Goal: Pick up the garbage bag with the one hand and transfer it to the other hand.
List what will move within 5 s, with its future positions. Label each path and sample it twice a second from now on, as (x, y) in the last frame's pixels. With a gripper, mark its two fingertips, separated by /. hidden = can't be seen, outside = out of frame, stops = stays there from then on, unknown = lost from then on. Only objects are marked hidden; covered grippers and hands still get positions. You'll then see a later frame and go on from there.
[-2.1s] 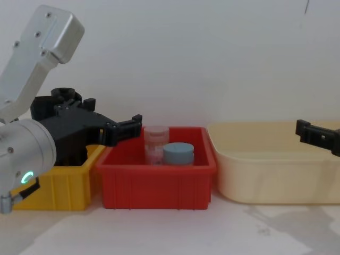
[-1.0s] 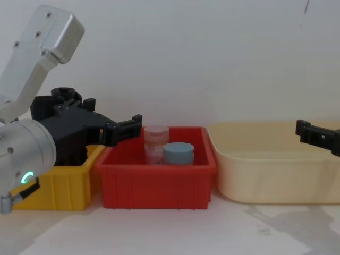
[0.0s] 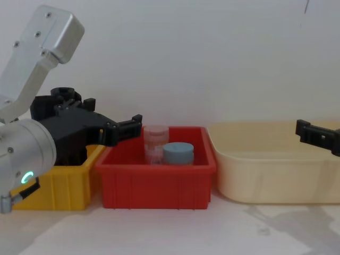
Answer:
robot's left gripper: (95, 105)/(139, 122) (91, 106)/(136, 122) (66, 117)/(113, 131) (45, 120)/(93, 130) (30, 119)/(77, 125) (17, 119)/(63, 124) (22, 122)/(66, 129) (33, 122)/(76, 131) (40, 120)/(81, 130) (49, 121)/(76, 128) (53, 121)/(73, 126)

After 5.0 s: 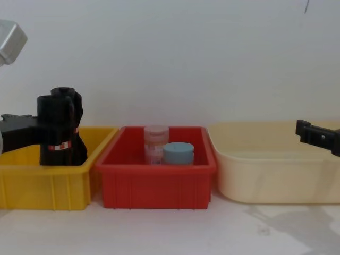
black garbage bag roll: (57, 146) (56, 123) (64, 69) (94, 63) (123, 56) (146, 52) (159, 52) (172, 51) (177, 51) (180, 51) (181, 51)
robot's left gripper: (53, 121)/(73, 126) (54, 97)/(72, 102) (64, 43)/(82, 49) (91, 28)/(108, 32) (121, 30)/(138, 32) (150, 28)/(167, 29) (164, 26)/(181, 26) (168, 25)/(185, 24) (173, 26)/(190, 23) (176, 25)/(193, 23) (176, 25)/(194, 22)
robot's right gripper: (299, 127)/outside (299, 127)/outside (282, 102)/(328, 94) (253, 85)/(293, 75) (227, 88)/(264, 75) (215, 93)/(253, 86) (207, 96)/(244, 92) (187, 90)/(225, 85) (173, 80)/(212, 74) (176, 87)/(214, 80) (177, 86)/(215, 81)

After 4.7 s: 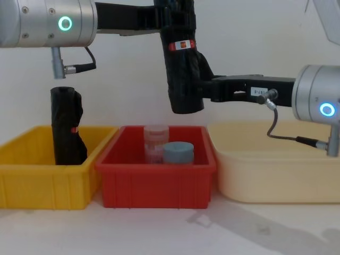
black garbage bag roll: (181, 51) (182, 51) (183, 51) (183, 51) (183, 51) (184, 50) (184, 49) (193, 44) (218, 39) (251, 51) (304, 150)
robot's left gripper: (176, 25)/(193, 23) (177, 25)/(194, 22) (177, 25)/(194, 22) (177, 25)/(194, 22) (177, 25)/(194, 22) (177, 25)/(194, 22) (177, 25)/(194, 22) (171, 27)/(201, 21) (163, 21)/(202, 13) (138, 18)/(177, 9) (103, 30)/(142, 24)
robot's right gripper: (176, 87)/(213, 82) (179, 85)/(216, 80) (174, 81)/(211, 79) (168, 82)/(205, 78) (165, 82)/(198, 71) (170, 79)/(189, 71) (170, 78)/(189, 70) (176, 70)/(196, 64) (203, 64)/(223, 62) (235, 73)/(256, 73) (251, 78)/(286, 76)

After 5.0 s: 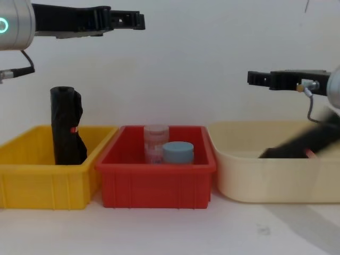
black garbage bag roll: (304, 150) (301, 163) (299, 174) stops
toothpick jar with blue lid: (178, 166) (178, 166) (178, 166) (178, 166) (178, 166) (178, 166) (178, 166) (178, 166) (178, 166) (178, 166) (180, 157)
robot's left gripper: (103, 30)/(142, 24) (92, 33)/(132, 28) (88, 34)/(128, 29) stops
robot's right gripper: (251, 78)/(286, 76) (255, 55)/(294, 47) (233, 52)/(271, 43) (188, 70)/(224, 65) (155, 88)/(191, 83) (144, 106)/(179, 98) (142, 127)/(176, 115) (140, 136)/(173, 122) (146, 142)/(178, 127) (153, 151)/(183, 136) (158, 157)/(184, 143)

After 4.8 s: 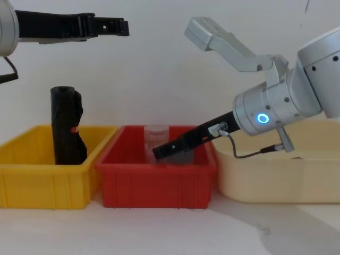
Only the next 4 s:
toothpick jar with blue lid: (178, 166) (182, 144) (185, 121) (197, 98) (245, 70) (241, 122) (238, 165) stops
robot's left gripper: (87, 35)/(127, 30) (87, 35)/(127, 30) (87, 35)/(127, 30) (87, 35)/(127, 30) (87, 35)/(127, 30) (88, 35)/(128, 30) (100, 38)/(140, 37) (115, 43)/(154, 46) (119, 44)/(158, 48)
robot's right gripper: (156, 156)/(186, 141) (163, 155)/(182, 145) (162, 131)/(182, 123) (184, 70)/(206, 68) (239, 45)/(262, 47) (252, 43)/(287, 44) (240, 41)/(276, 33) (224, 45)/(263, 34) (219, 46)/(258, 34)

